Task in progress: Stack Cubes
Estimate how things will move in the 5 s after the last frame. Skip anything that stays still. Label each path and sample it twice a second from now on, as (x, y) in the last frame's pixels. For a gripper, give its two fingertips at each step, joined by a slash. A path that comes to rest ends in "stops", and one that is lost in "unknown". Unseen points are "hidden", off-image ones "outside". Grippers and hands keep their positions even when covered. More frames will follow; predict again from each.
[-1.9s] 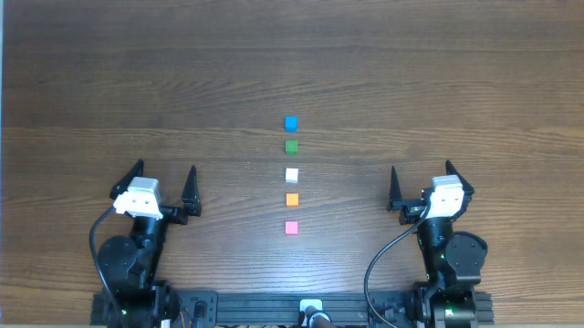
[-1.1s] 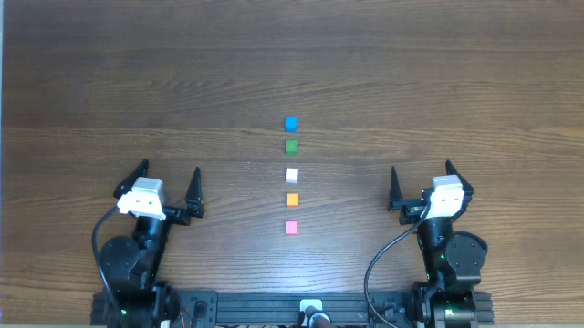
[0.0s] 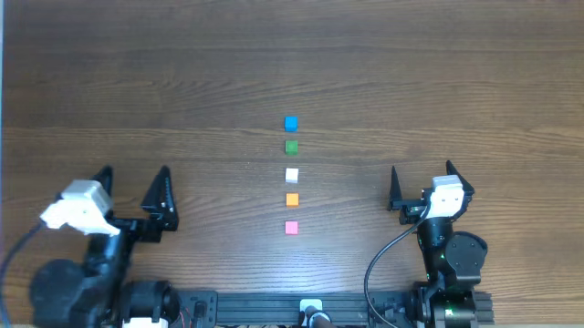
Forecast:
left gripper: (109, 166)/(165, 166) (164, 145)/(213, 151) (219, 195)/(268, 202) (260, 222)/(308, 225) (266, 231)/(314, 233) (268, 235)/(311, 236) (272, 232)/(310, 234) (277, 230)/(308, 232) (281, 229)/(304, 230) (284, 227)/(300, 228) (291, 204)/(305, 204)

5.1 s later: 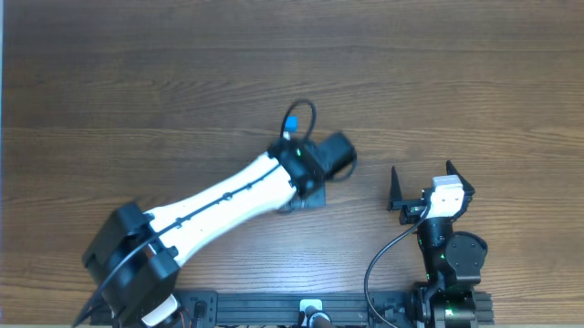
left gripper: (292, 199)/(307, 199) (287, 177)/(301, 177) (286, 170)/(300, 170) (285, 171)/(299, 171) (285, 171)/(299, 171) (285, 171)/(299, 171) (285, 171)/(299, 171) (285, 171)/(299, 171) (279, 177)/(308, 178) (279, 195)/(312, 197) (280, 200)/(309, 201)

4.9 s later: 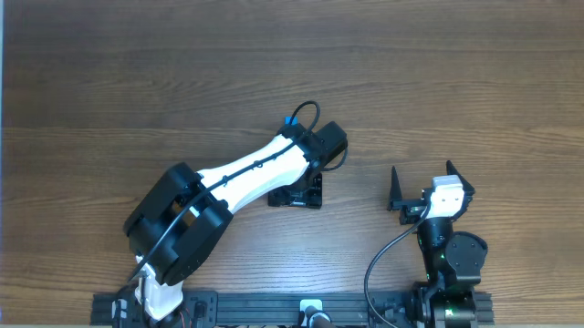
left gripper: (279, 200)/(310, 201) (281, 200)/(306, 201) (283, 200)/(302, 201) (284, 196)/(299, 196) (283, 177)/(297, 177) (282, 166)/(297, 166) stops

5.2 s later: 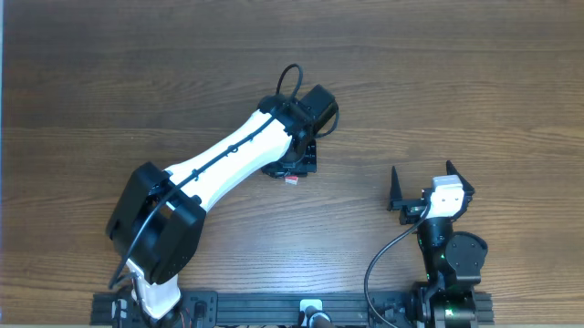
left gripper: (283, 168)/(297, 168) (283, 168)/(297, 168) (283, 168)/(297, 168) (283, 169)/(298, 169) (282, 169)/(299, 169) (282, 169)/(300, 169) (235, 148)/(266, 143) (188, 126)/(231, 116) (170, 118)/(214, 104) (123, 76)/(170, 67) (111, 112)/(170, 114)

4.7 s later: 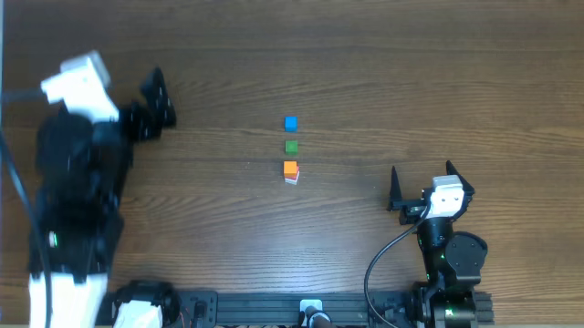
left gripper: (100, 69)/(158, 67) (119, 140)/(178, 145) (130, 150)/(187, 157) (134, 154)/(189, 160) (138, 157)/(192, 163) stops
right gripper: (393, 166)/(448, 160) (393, 166)/(448, 160) (393, 166)/(448, 160) (393, 166)/(448, 160) (393, 166)/(448, 160) (395, 165)/(450, 159) (401, 158)/(460, 154) (420, 139)/(486, 135) (410, 60)/(471, 59) (335, 86)/(389, 84) (281, 108)/(329, 105)

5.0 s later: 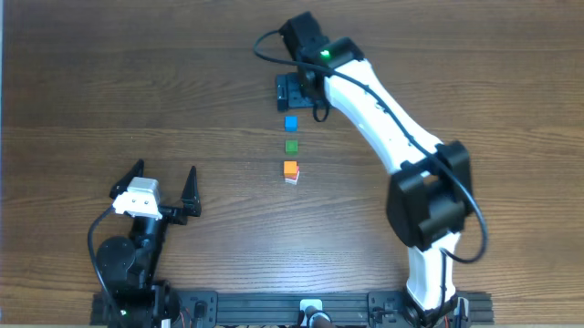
green cube: (291, 147) (291, 147) (291, 147) (291, 147) (291, 147) (291, 145) (291, 138) (291, 131) (293, 137) (291, 155) (289, 163)
right gripper: (281, 108)/(329, 105) (266, 136)/(315, 130) (266, 142)/(315, 138) (270, 146)/(312, 144) (279, 147)/(303, 145) (284, 145)/(298, 144) (284, 138)/(298, 137) (284, 131)/(298, 130) (286, 137)/(300, 136) (284, 155)/(299, 155) (282, 163)/(297, 162)

